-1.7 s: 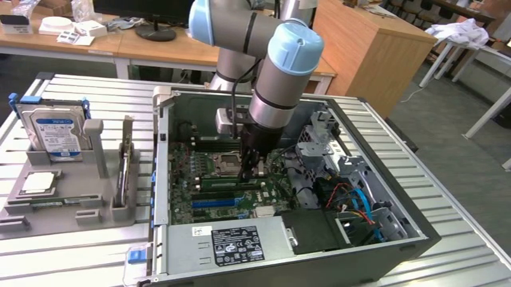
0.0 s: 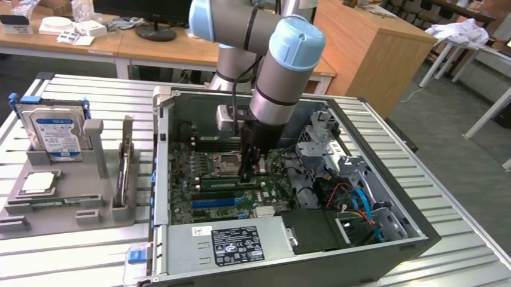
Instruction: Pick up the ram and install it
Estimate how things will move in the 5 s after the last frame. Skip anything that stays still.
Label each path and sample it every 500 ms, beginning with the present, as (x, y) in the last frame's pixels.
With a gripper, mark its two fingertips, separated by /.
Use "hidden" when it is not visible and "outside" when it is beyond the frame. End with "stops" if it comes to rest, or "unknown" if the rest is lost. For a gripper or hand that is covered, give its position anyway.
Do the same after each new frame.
gripper: (243, 175)/(244, 181) (244, 170)/(246, 175) (246, 162)/(248, 168) (249, 155)/(250, 160) (251, 146)/(253, 152) (254, 138)/(255, 143) (255, 133)/(257, 139) stops

